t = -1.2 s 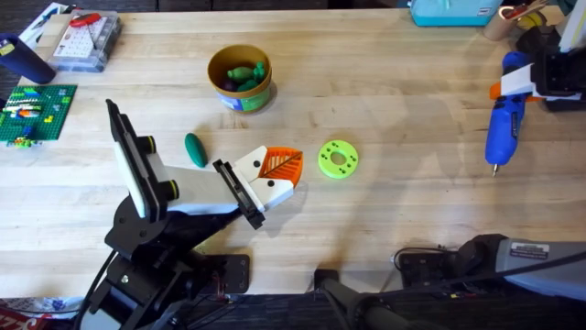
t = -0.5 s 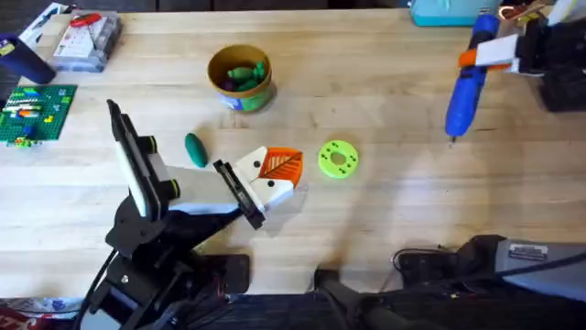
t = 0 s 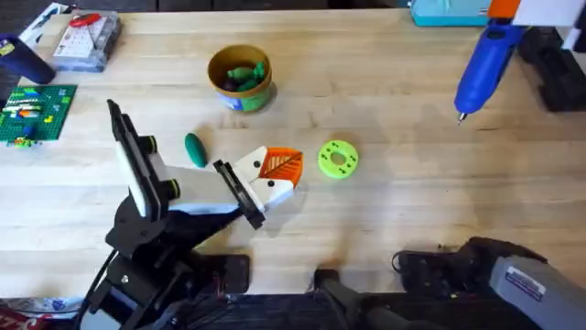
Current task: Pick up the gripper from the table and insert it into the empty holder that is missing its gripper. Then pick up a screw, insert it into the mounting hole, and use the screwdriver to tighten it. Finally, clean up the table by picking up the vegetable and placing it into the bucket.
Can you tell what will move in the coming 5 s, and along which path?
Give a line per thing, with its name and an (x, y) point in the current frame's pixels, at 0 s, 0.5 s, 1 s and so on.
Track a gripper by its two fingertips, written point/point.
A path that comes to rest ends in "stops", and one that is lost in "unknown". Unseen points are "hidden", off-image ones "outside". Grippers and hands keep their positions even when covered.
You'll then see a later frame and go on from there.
blue electric screwdriver: (493, 48) (513, 35) (461, 29) (331, 32) (271, 57) (260, 60) (256, 62) (256, 64) (253, 70) (255, 53) (257, 56)
robot's right gripper: (496, 7)/(500, 6) outside outside outside (248, 50)/(251, 42) (238, 51)/(241, 44) (236, 57)/(239, 50) (236, 59)/(239, 53) (234, 65)/(237, 59) (236, 44)/(239, 38) (249, 26)/(252, 20)

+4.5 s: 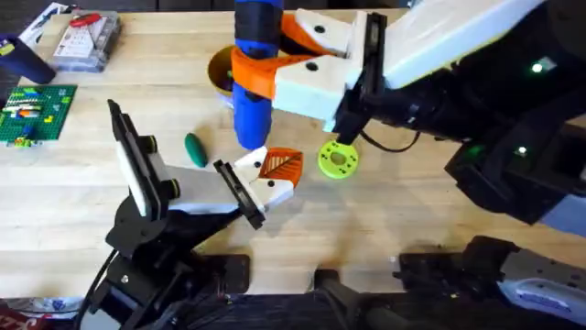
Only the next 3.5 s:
blue electric screwdriver: (255, 53) (257, 56) (258, 59) (260, 62) (260, 64) (261, 66) stops
robot's right gripper: (236, 44)/(239, 38) (249, 26)/(252, 20) (242, 50)/(244, 45) (240, 54)/(243, 49) (241, 57)/(244, 52) (241, 59)/(244, 54) (242, 63)/(244, 58) (242, 64)/(244, 59)

